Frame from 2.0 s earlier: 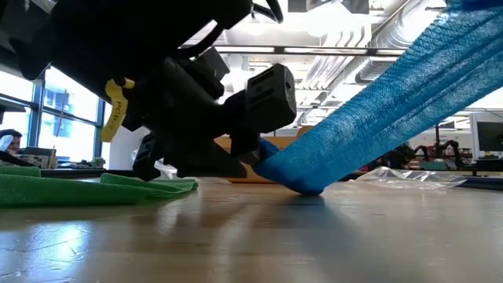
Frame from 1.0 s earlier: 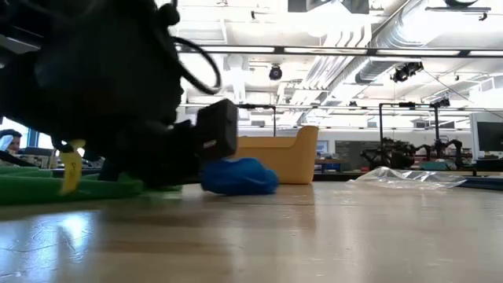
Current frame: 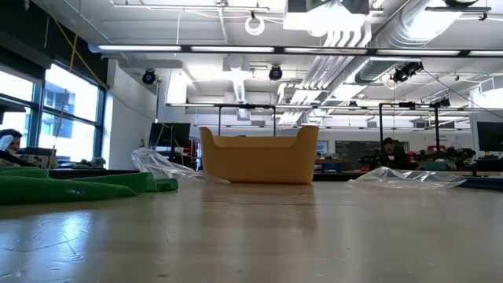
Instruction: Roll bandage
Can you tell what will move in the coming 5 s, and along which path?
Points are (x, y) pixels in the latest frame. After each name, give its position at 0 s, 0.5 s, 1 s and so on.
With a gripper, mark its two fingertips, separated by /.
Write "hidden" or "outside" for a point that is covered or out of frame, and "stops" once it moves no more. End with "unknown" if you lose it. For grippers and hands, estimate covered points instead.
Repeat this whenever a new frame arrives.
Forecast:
blue bandage roll: hidden hidden hidden hidden (460, 39) (501, 35) (490, 28) hidden (395, 69) (390, 64) (417, 14)
robot's left gripper: outside outside outside outside outside outside outside outside (373, 31)/(375, 30) (346, 52)/(348, 51) outside

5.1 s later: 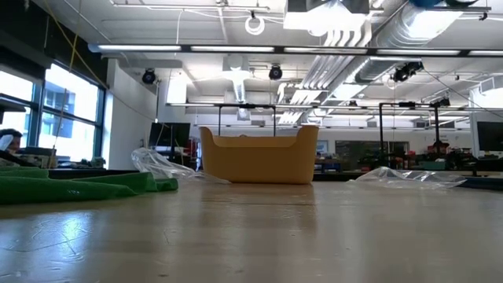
blue bandage roll: (424, 2) hidden hidden hidden hidden hidden hidden hidden hidden hidden (428, 53)
robot's left gripper: outside outside outside outside outside outside outside outside outside outside (333, 27)/(356, 9)

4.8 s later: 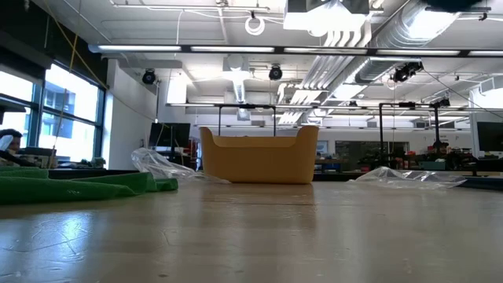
blue bandage roll: (451, 4) (393, 126) (391, 145) (412, 72) (362, 115) (369, 109) (400, 94) (402, 129) (403, 165) (401, 176) (393, 174)
robot's left gripper: outside (339, 153)/(381, 150) (339, 172)/(399, 175) outside outside outside (299, 27)/outside (317, 138)/(355, 142) (349, 143)/(387, 146) (373, 144)/(419, 137) (431, 97)/(464, 90)
robot's right gripper: outside outside outside (337, 68)/(337, 68) (359, 101)/(359, 101) outside outside outside (414, 32)/(414, 32) (403, 31)/(403, 31) (372, 44)/(372, 44)

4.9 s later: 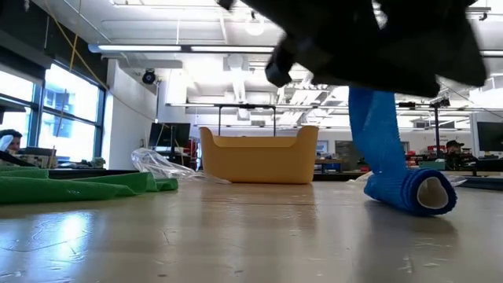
blue bandage roll: (398, 173) (375, 176) (360, 180) (340, 177) (295, 165) (297, 152) (317, 135) (338, 117) (363, 114) (439, 140) (402, 152)
robot's left gripper: (435, 87)/(476, 77) (398, 138)/(415, 135) (347, 172)/(358, 173) (390, 264)/(408, 270) (391, 252)/(410, 259) (369, 10)/outside outside outside outside outside outside
robot's right gripper: (376, 43)/(376, 43) (364, 49)/(364, 49) (360, 57)/(360, 57) (323, 108)/(323, 108) (311, 148)/(311, 148) (336, 39)/(336, 39) outside (350, 9)/(350, 9) outside outside outside

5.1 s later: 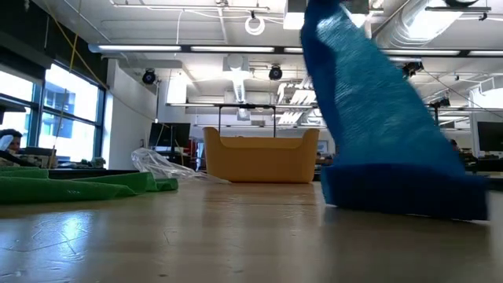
blue bandage roll: (389, 153) (325, 164) (189, 174) (153, 181) (145, 182) (158, 181) (161, 181) (177, 184) (232, 181) (294, 185) (384, 181)
robot's left gripper: outside outside outside (275, 27)/(289, 14) (201, 147)/(211, 147) (182, 178)/(191, 180) (185, 182)/(193, 184) (185, 180)/(193, 183) (202, 192)/(210, 195) (220, 193)/(227, 197) (293, 180)/(298, 185)
robot's right gripper: (313, 1)/(313, 1) (223, 52)/(232, 57) outside/(202, 7) (284, 78)/(264, 97) (243, 132)/(229, 146) (233, 161)/(221, 172) (210, 147)/(196, 163) (282, 191)/(256, 210) (398, 215)/(388, 219) outside outside

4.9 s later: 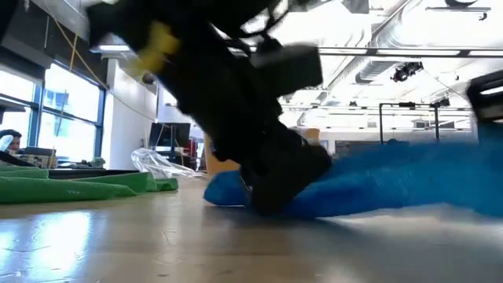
blue bandage roll: (385, 181) (381, 182) (398, 176) (414, 173) (424, 173) (424, 172) (421, 171) (411, 166) (403, 155) (401, 118) (394, 88)
robot's left gripper: (289, 179)/(294, 185) (334, 152)/(340, 155) (322, 127)/(332, 126) (230, 208)/(237, 213) (291, 112)/(301, 111) (288, 171)/(305, 171) (272, 179)/(285, 183) (291, 203)/(292, 203) (245, 189)/(245, 189) (234, 187)/(234, 187) (306, 180)/(306, 180)

